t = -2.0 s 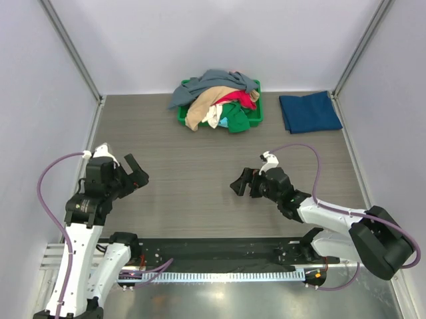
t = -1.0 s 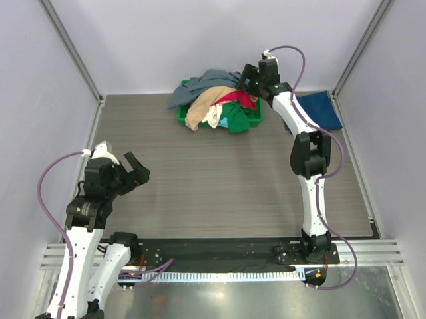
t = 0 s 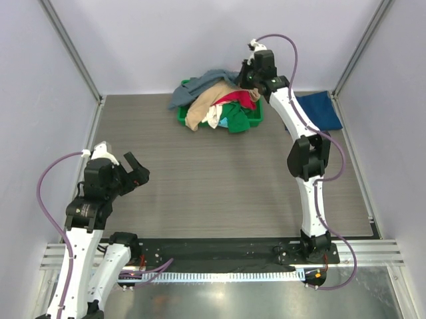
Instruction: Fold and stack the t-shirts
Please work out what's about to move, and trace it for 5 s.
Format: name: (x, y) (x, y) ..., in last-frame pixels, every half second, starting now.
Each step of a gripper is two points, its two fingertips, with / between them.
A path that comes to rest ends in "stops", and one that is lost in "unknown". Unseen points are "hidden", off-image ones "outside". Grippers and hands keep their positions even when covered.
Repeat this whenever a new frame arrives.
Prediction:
grey-blue t-shirt: (204, 84) (218, 106) (234, 154) (234, 154) (234, 154) (229, 155) (210, 161) (206, 163) stops
robot's left gripper: (127, 181)/(148, 170) (125, 181)/(147, 170) (128, 181)/(148, 170) (157, 175)/(174, 164) (175, 151)/(186, 143) (175, 150)/(175, 150) (141, 167)/(142, 166) (125, 190)/(142, 176) (151, 177)/(162, 169) (164, 171)/(166, 169) (158, 147)/(158, 147)
robot's right gripper: (234, 81)/(234, 81) (260, 85)/(260, 85) (274, 175)/(298, 181) (265, 173)/(286, 180) (268, 174)/(287, 182) (274, 182)/(274, 182) (277, 177)/(277, 177) (269, 179)/(285, 187) (263, 180)/(278, 187) (260, 177)/(273, 183) (268, 178)/(268, 178)

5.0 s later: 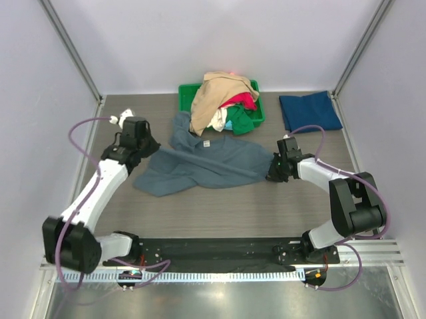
grey-blue t-shirt: (205, 163) (192, 161) (192, 170) (192, 170) (193, 170) (183, 170) (198, 167) (210, 180) (228, 194) (243, 203) (243, 203)
robot's left gripper: (156, 144)/(156, 144) (127, 148)/(127, 148) (126, 174)/(126, 174) (123, 179)/(123, 179) (122, 179)/(122, 179) (106, 165)/(106, 165) (69, 156)/(69, 156) (46, 107)/(46, 107) (120, 163)/(142, 152) (129, 174)/(147, 161) (160, 198)/(176, 188)
robot's right gripper: (268, 178)/(268, 178) (267, 161)/(279, 166) (255, 184)/(271, 191) (236, 185)/(242, 187) (242, 189)/(242, 189) (267, 146)/(267, 146) (340, 120)/(340, 120) (382, 73)/(382, 73) (279, 126)/(301, 133) (276, 139)/(298, 148) (280, 152)/(298, 162)

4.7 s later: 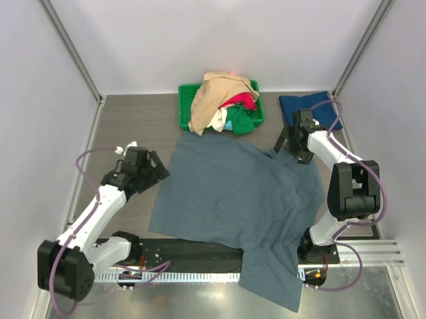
grey-blue t-shirt: (243, 203) (243, 203) (238, 204) (237, 205) (237, 205) (238, 203) (238, 202) (238, 202) (236, 202) (230, 203) (230, 203)
robot's left gripper: (151, 184)/(168, 173) (165, 196)/(170, 193) (153, 204)/(153, 204) (147, 215)/(156, 206) (148, 214)/(156, 204) (149, 213)/(156, 205) (149, 214)/(157, 205) (149, 204)/(158, 195) (155, 188)/(165, 180) (158, 176)/(168, 168) (160, 174)/(171, 167)
robot's right gripper: (278, 152)/(298, 161) (281, 151)/(299, 162) (280, 151)/(293, 161) (269, 153)/(283, 162) (266, 157)/(274, 162) (270, 153)/(271, 153) (258, 114)/(269, 120) (269, 128)/(283, 134) (254, 147)/(266, 150) (226, 145)/(239, 145) (241, 138)/(260, 138)

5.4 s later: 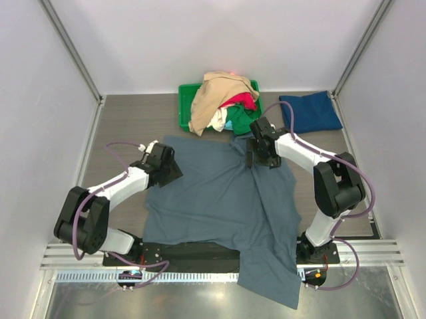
grey-blue t-shirt: (230, 203) (228, 200) (226, 187) (226, 179) stops
robot's left gripper: (170, 180)/(180, 174) (176, 173)/(186, 168) (164, 157)/(172, 150) (152, 144)/(163, 135) (140, 201)/(148, 191) (139, 221)/(148, 209) (143, 210)/(144, 209) (143, 201)/(143, 201) (145, 197)/(145, 197) stops
robot's right gripper: (251, 167)/(269, 167) (251, 168)/(269, 169) (256, 141)/(273, 144) (257, 130)/(275, 132) (267, 162)/(286, 169) (260, 192)/(277, 201) (261, 200)/(279, 209) (263, 217)/(283, 224) (257, 238)/(277, 240) (261, 253)/(268, 253) (266, 250)/(266, 250)

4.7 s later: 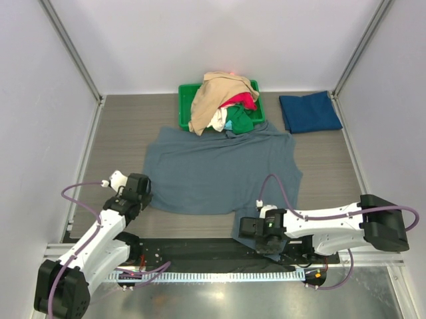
grey-blue t-shirt: (227, 179) (226, 176) (224, 172) (224, 165) (224, 161) (224, 160) (224, 160) (224, 160) (224, 160) (222, 160) (219, 158)
robot's left gripper: (146, 197)/(146, 197) (143, 195)/(143, 194) (141, 193)/(141, 193) (145, 176)/(145, 175) (147, 163)/(147, 163) (142, 156)/(154, 147) (139, 190)/(152, 178) (142, 191)/(154, 178) (143, 186)/(155, 174) (149, 179)/(149, 179) (137, 179)/(137, 179)
robot's right gripper: (264, 253)/(265, 254) (266, 242)/(266, 242) (268, 207)/(268, 207) (277, 165)/(277, 165) (279, 146)/(279, 146) (271, 129)/(292, 133) (278, 162)/(299, 172) (271, 182)/(290, 193) (277, 179)/(292, 190) (287, 183)/(288, 183) (296, 169)/(297, 169)

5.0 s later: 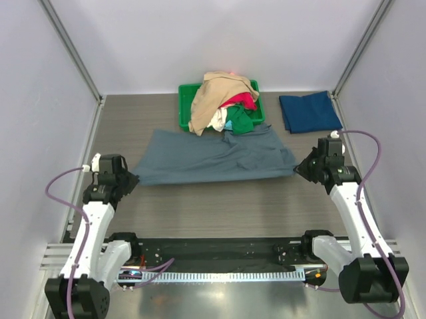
grey-blue t-shirt: (218, 158) (219, 173) (224, 183) (228, 188) stops
robot's left gripper: (136, 180)/(136, 180) (132, 196)/(132, 195) (125, 215)/(132, 200) (119, 192)/(131, 179) (123, 183)/(136, 172) (124, 181)/(136, 171) (124, 182)/(136, 171) (125, 178)/(138, 167) (129, 157)/(142, 146) (137, 158)/(148, 149) (145, 154)/(149, 151)
robot's right gripper: (297, 170)/(297, 170) (296, 189)/(297, 189) (290, 193)/(303, 208) (287, 155)/(300, 168) (270, 119)/(278, 127) (267, 118)/(273, 124) (269, 124)/(271, 127) (267, 127)/(267, 127) (268, 127)/(268, 127) (267, 133)/(267, 133) (267, 133)/(267, 133)

